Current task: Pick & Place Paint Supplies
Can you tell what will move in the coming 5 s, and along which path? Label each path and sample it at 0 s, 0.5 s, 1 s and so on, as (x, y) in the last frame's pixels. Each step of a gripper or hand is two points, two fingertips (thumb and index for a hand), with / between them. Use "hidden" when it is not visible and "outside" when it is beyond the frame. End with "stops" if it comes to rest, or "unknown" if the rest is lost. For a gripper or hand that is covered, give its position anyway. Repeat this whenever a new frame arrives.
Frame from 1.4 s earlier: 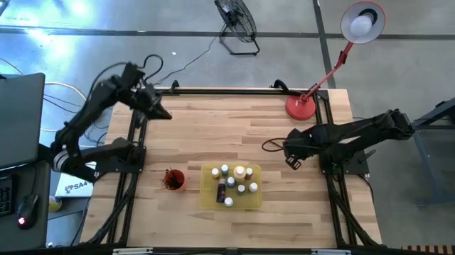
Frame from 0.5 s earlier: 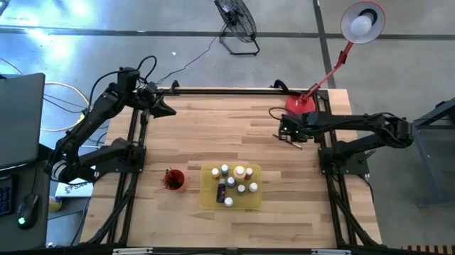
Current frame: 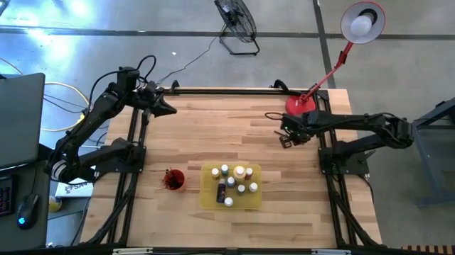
thin brown paintbrush: (288, 137) (288, 137) (288, 136) (289, 135) (290, 134) (287, 130) (281, 118) (269, 107) (252, 106) (236, 107) (232, 114)
robot's left gripper: (176, 112)/(176, 112) (177, 110)/(177, 110) (177, 110)/(177, 110) (177, 109)/(177, 109) (177, 109)/(177, 109) (177, 109)/(177, 109) (178, 102)/(178, 102) (182, 96)/(181, 97) (196, 100)/(194, 98) (207, 104)/(205, 99) (222, 112)/(221, 107)
robot's right gripper: (296, 141)/(297, 141) (290, 137)/(295, 133) (290, 139)/(295, 134) (289, 143)/(291, 142) (291, 142)/(291, 142) (291, 137)/(292, 137) (283, 125)/(283, 125) (275, 106)/(275, 106) (251, 98)/(251, 98) (243, 104)/(243, 104) (237, 111)/(237, 110)

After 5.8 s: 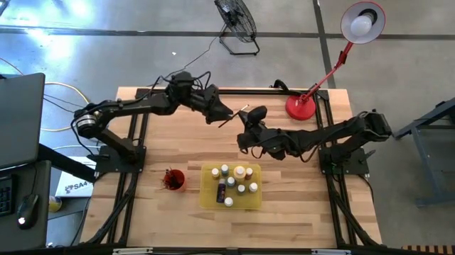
thin brown paintbrush: (233, 116) (234, 117) (234, 117) (234, 117) (232, 116) (226, 96) (232, 94) (235, 111) (238, 115) (242, 111) (242, 120)
robot's left gripper: (232, 120)/(233, 114) (233, 125)/(233, 121) (233, 123)/(233, 122) (233, 123)/(233, 122) (233, 123)/(233, 122) (226, 106)/(226, 106) (235, 100)/(234, 101) (238, 118)/(237, 119) (241, 120)/(240, 121) (244, 118)/(244, 119) (247, 128)/(246, 129)
robot's right gripper: (239, 113)/(239, 113) (240, 113)/(240, 112) (240, 113)/(240, 113) (240, 113)/(240, 113) (242, 109)/(243, 106) (258, 107)/(262, 103) (259, 115)/(263, 109) (244, 118)/(247, 113) (243, 118)/(245, 113) (239, 118)/(241, 113) (240, 117)/(241, 111)

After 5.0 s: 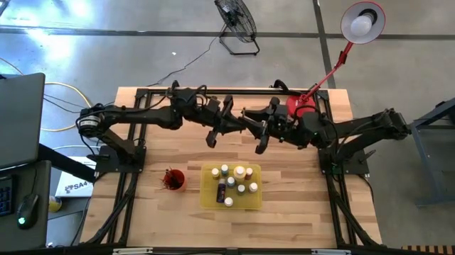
thin brown paintbrush: (242, 120) (242, 118) (245, 117) (250, 118) (244, 123) (239, 127) (237, 127) (232, 125) (210, 117) (167, 135) (171, 158)
robot's left gripper: (247, 128)/(246, 129) (247, 126)/(246, 128) (246, 122)/(244, 126) (240, 115)/(235, 127) (242, 113)/(238, 124) (243, 118)/(238, 128) (241, 121)/(240, 124) (240, 122)/(240, 123) (218, 113)/(217, 113) (173, 129)/(172, 129) (177, 152)/(177, 152)
robot's right gripper: (240, 117)/(241, 111) (240, 117)/(240, 116) (243, 117)/(243, 117) (248, 118)/(249, 117) (240, 126)/(240, 126) (236, 126)/(236, 125) (234, 126)/(234, 125) (234, 126)/(235, 122) (247, 122)/(249, 114) (248, 118)/(251, 110) (248, 115)/(251, 108)

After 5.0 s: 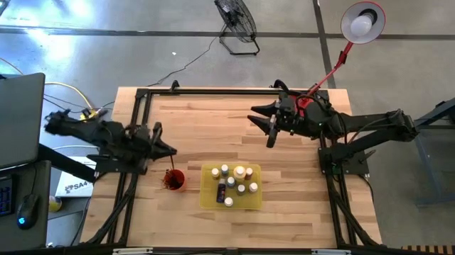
thin brown paintbrush: (171, 158) (175, 173) (175, 177) (174, 181) (173, 182) (171, 183) stops
robot's left gripper: (177, 152)/(177, 152) (185, 167)/(185, 168) (191, 175)/(191, 175) (192, 174)/(192, 176) (191, 172)/(191, 176) (187, 163)/(187, 167) (179, 147)/(179, 151) (191, 128)/(192, 132) (190, 110)/(191, 113) (188, 105)/(190, 108) (189, 106)/(190, 108)
robot's right gripper: (248, 115)/(251, 108) (248, 116)/(251, 109) (248, 117)/(251, 109) (248, 117)/(251, 109) (248, 117)/(251, 109) (248, 117)/(251, 110) (247, 123)/(249, 115) (247, 129)/(248, 121) (248, 134)/(248, 126) stops

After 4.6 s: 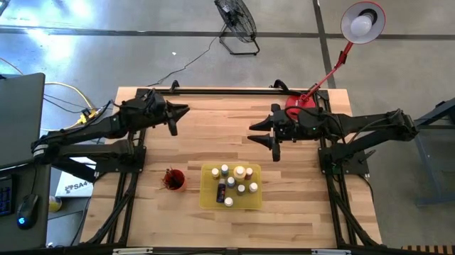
human hand on the left: outside outside outside outside outside outside (148, 244)/(141, 238) (150, 240)/(142, 234) (152, 239)/(144, 232) (153, 237)/(145, 230) (155, 236)/(146, 229)
robot's left gripper: (188, 106)/(190, 108) (188, 104)/(189, 106) (182, 91)/(184, 93) (169, 77)/(170, 77) (166, 83)/(166, 83) (164, 90)/(164, 90) (160, 91)/(160, 91) (162, 91)/(162, 91) (166, 94)/(166, 94) stops
robot's right gripper: (248, 136)/(249, 129) (248, 129)/(250, 120) (251, 101)/(254, 94) (254, 88)/(259, 82) (257, 81)/(262, 75) (257, 81)/(262, 75) (256, 83)/(260, 77) (256, 83)/(260, 77) (256, 82)/(261, 75) stops

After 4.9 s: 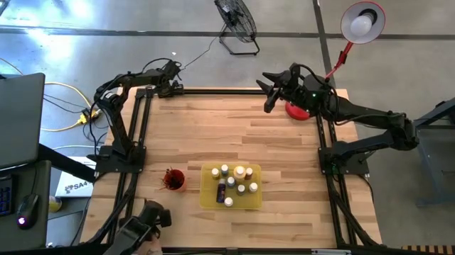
human hand on the left: (155, 236)/(146, 229) outside outside outside (150, 247)/(143, 241) (153, 247)/(145, 240) (159, 245)/(149, 238) (164, 240)/(153, 234) (161, 238)/(150, 231) (157, 235)/(147, 228) (148, 227)/(140, 220)
robot's left gripper: (166, 95)/(166, 95) (166, 91)/(166, 91) (167, 98)/(167, 98) (172, 96)/(172, 96) (161, 91)/(161, 91) (167, 96)/(167, 96) (179, 94)/(179, 94) (182, 88)/(182, 88) (187, 83)/(187, 83) (184, 82)/(184, 82) (175, 73)/(175, 73)
robot's right gripper: (257, 81)/(262, 75) (259, 75)/(265, 70) (258, 78)/(263, 72) (258, 78)/(263, 72) (258, 78)/(263, 72) (258, 78)/(263, 72) (258, 78)/(263, 72) (259, 76)/(264, 70) (260, 75)/(265, 69) (260, 74)/(265, 69) (264, 68)/(269, 64)

